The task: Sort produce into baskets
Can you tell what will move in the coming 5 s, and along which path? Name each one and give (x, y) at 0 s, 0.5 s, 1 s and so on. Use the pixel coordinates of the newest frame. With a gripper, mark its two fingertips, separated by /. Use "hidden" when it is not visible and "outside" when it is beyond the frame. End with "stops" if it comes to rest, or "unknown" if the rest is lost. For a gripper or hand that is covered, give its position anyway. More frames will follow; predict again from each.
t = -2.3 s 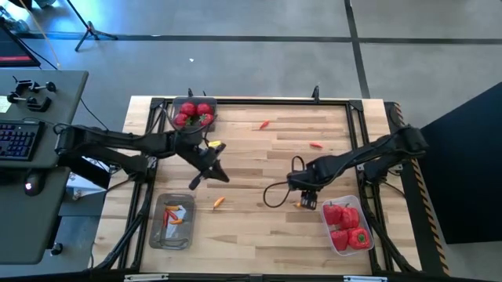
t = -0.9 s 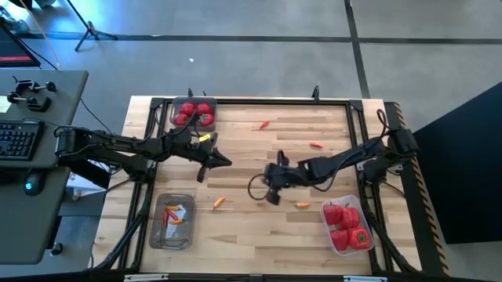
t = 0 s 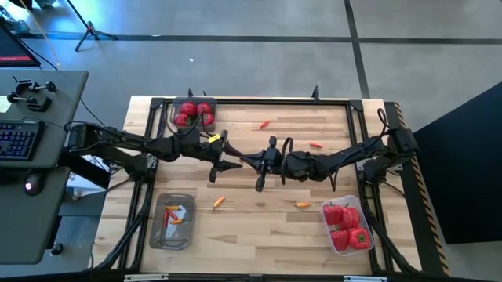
small orange chili pepper: (242, 158) (242, 158) (239, 163) (205, 186) (177, 206) (178, 214) (180, 216) stops
robot's left gripper: (244, 157)/(243, 166) (249, 160)/(248, 163) (244, 163)/(243, 163) (199, 192)/(199, 192) (175, 209)/(175, 209) (175, 211)/(173, 216) (188, 203)/(186, 207) (215, 186)/(215, 186) (228, 174)/(228, 174) (230, 169)/(230, 169) (235, 162)/(235, 162)
robot's right gripper: (241, 157)/(241, 157) (241, 157)/(241, 157) (241, 155)/(244, 148) (242, 161)/(246, 151) (247, 164)/(250, 156) (252, 169)/(257, 159) (268, 160)/(274, 150) (299, 155)/(305, 147) (314, 149)/(318, 141) (314, 148)/(317, 143) (299, 147)/(300, 146)

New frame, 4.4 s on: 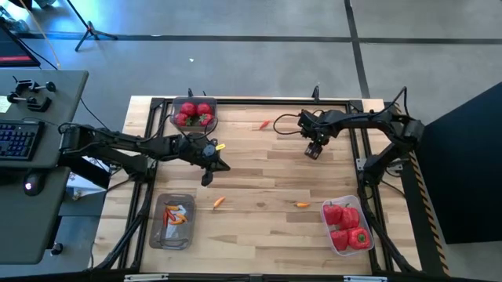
small red chili pepper: hidden hidden hidden (252, 157) (251, 157) (251, 157) (251, 156) (244, 162) (208, 186) (180, 213) (178, 219)
robot's left gripper: (230, 169)/(230, 169) (235, 163)/(235, 163) (237, 155)/(237, 156) (241, 148)/(241, 155) (253, 152)/(252, 160) (254, 154)/(253, 160) (253, 155)/(253, 160) (252, 159)/(252, 159) (211, 187)/(211, 187) (181, 210)/(181, 210) (178, 212)/(177, 217)
robot's right gripper: (314, 149)/(318, 142) (308, 147)/(309, 147) (258, 149)/(258, 148) (251, 158)/(251, 158) (250, 158)/(250, 158) (250, 157)/(250, 157) (249, 157)/(249, 156) (249, 162)/(251, 154) (252, 166)/(254, 156) (252, 167)/(255, 156) (255, 166)/(259, 155)

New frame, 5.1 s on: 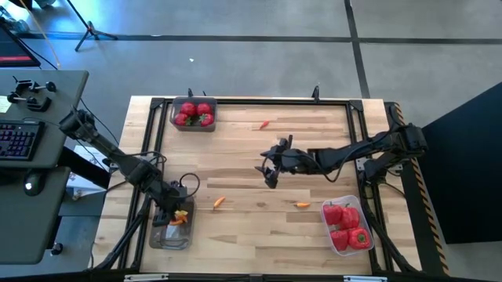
small orange chili pepper: (302, 204) hidden hidden hidden hidden hidden hidden (258, 162) (259, 162) (257, 161) hidden
robot's left gripper: (177, 213)/(176, 220) (184, 208)/(183, 212) (212, 191)/(211, 191) (235, 181)/(235, 181) (242, 174)/(242, 174) (245, 170)/(245, 170) (254, 157)/(251, 163) (259, 157)/(257, 163) (264, 162)/(262, 167) (262, 162)/(262, 163) (234, 179)/(234, 179)
robot's right gripper: (255, 167)/(260, 155) (277, 188)/(280, 174) (304, 208)/(305, 198) (306, 208)/(306, 201) (297, 206)/(297, 205) (263, 171)/(263, 171) (259, 164)/(259, 164) (259, 164)/(259, 163) (259, 164)/(259, 163) (259, 166)/(260, 163) (262, 172)/(266, 163)

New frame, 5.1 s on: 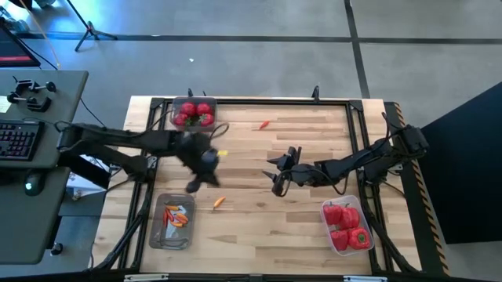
small red chili pepper: (264, 125) (264, 125) (264, 125) (264, 125) (264, 125) (264, 125) (248, 143) (232, 161) (223, 163) (221, 165) (204, 184)
robot's left gripper: (222, 184)/(222, 184) (181, 214)/(181, 214) (174, 217)/(173, 220) (176, 218)/(174, 223) (191, 208)/(190, 208) (208, 185)/(208, 185) (218, 147)/(218, 148) (217, 151)/(218, 158) (219, 160)/(219, 169) (219, 165)/(219, 167) (206, 177)/(206, 177)
robot's right gripper: (262, 172)/(267, 162) (261, 170)/(265, 161) (263, 162)/(267, 152) (267, 145)/(271, 133) (267, 131)/(268, 119) (267, 128)/(267, 121) (263, 132)/(263, 131) (235, 162)/(235, 162) (226, 164)/(226, 164) (225, 166)/(225, 166) (225, 174)/(229, 165)

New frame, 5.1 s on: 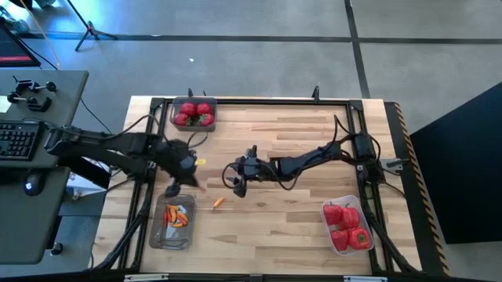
small red chili pepper: (200, 188) (178, 207) (179, 209) (183, 208) (185, 207) stops
small orange chili pepper: (219, 202) (219, 202) (219, 202) (219, 202) (215, 197) (209, 191) (207, 187) (203, 186) (187, 199) (172, 215) (177, 219)
robot's left gripper: (200, 185)/(200, 185) (172, 209)/(172, 209) (170, 212)/(169, 215) (174, 213)/(171, 218) (182, 210)/(181, 212) (193, 198)/(191, 202) (201, 189)/(200, 197) (204, 188)/(204, 192) (195, 198)/(195, 198) (168, 216)/(167, 216) (176, 213)/(174, 218)
robot's right gripper: (226, 177)/(230, 166) (227, 186)/(230, 174) (228, 191)/(228, 180) (224, 202)/(222, 191) (220, 200)/(219, 198) (214, 191)/(214, 191) (212, 185)/(212, 185) (212, 185)/(212, 185) (212, 191)/(213, 185) (215, 193)/(217, 185) (221, 189)/(221, 189)

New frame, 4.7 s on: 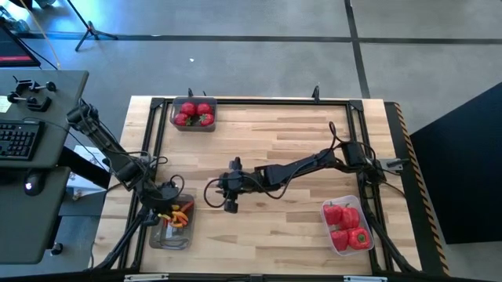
small orange chili pepper: (172, 219) (181, 220) (186, 220) stops
robot's left gripper: (173, 217)/(173, 218) (178, 213)/(175, 218) (192, 204)/(191, 204) (212, 172)/(212, 172) (214, 156)/(214, 156) (210, 146)/(210, 146) (200, 143)/(200, 143) (196, 142)/(196, 142) (197, 146)/(197, 146) stops
robot's right gripper: (216, 191)/(217, 187) (222, 191)/(222, 191) (235, 181)/(235, 181) (269, 163)/(269, 163) (299, 149)/(299, 149) (309, 145)/(309, 145) (314, 142)/(314, 142) (321, 137)/(321, 137) (318, 140)/(318, 140) stops

